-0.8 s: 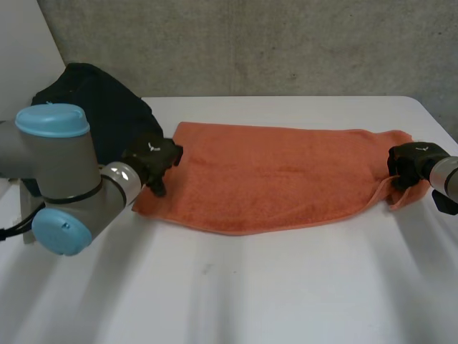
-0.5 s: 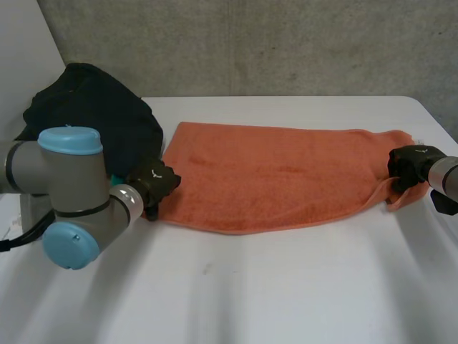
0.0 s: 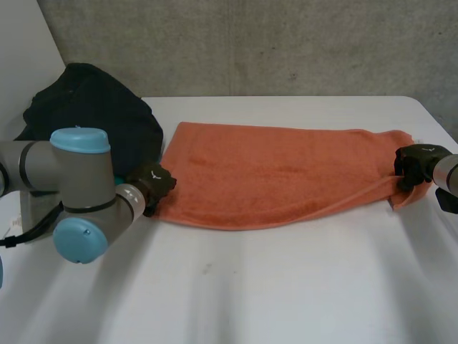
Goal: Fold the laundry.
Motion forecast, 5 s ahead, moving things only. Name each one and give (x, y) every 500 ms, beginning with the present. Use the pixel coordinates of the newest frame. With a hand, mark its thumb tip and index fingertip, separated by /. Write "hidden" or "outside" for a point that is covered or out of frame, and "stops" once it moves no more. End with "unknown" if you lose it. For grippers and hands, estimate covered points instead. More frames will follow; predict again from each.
orange towel: (272, 173) (279, 186) (304, 144) (326, 121) (334, 111) (330, 104) (341, 115) (332, 115) (303, 60) (277, 125) (258, 185)
left robot hand: (150, 214)/(172, 188) (120, 213)/(138, 196) outside outside (187, 127)/(200, 64) (250, 158)/(268, 102) (248, 109)/(264, 41) (272, 145)/(290, 105) outside outside (168, 224)/(186, 173)
right robot hand: (401, 188)/(398, 173) (417, 233)/(402, 221) outside outside outside outside outside outside outside outside (378, 213)/(366, 202)

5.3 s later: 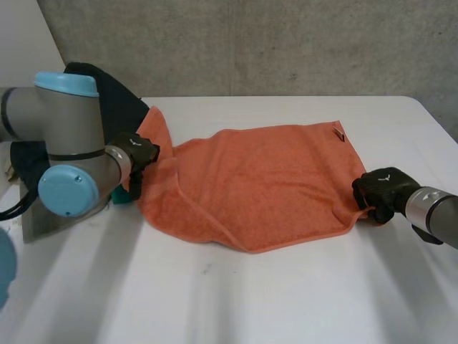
orange towel: (253, 186) (254, 186) (254, 143) (273, 151) (278, 58) (275, 164) (272, 170) (276, 185) (285, 176) (280, 75) (283, 133)
left robot hand: (135, 198)/(155, 158) (152, 197)/(176, 164) (99, 96)/(113, 68) (126, 126)/(132, 104) outside (155, 185)/(165, 160) (157, 213)/(178, 188) (134, 234)/(157, 209) (126, 236)/(136, 215) outside (147, 136)/(156, 120)
right robot hand: (374, 217)/(361, 206) (375, 219)/(363, 209) (455, 132)/(448, 120) (447, 145)/(432, 134) outside (403, 183)/(393, 172) (402, 197)/(391, 186) (435, 219)/(421, 208) (454, 239)/(439, 231) outside (439, 143)/(427, 133)

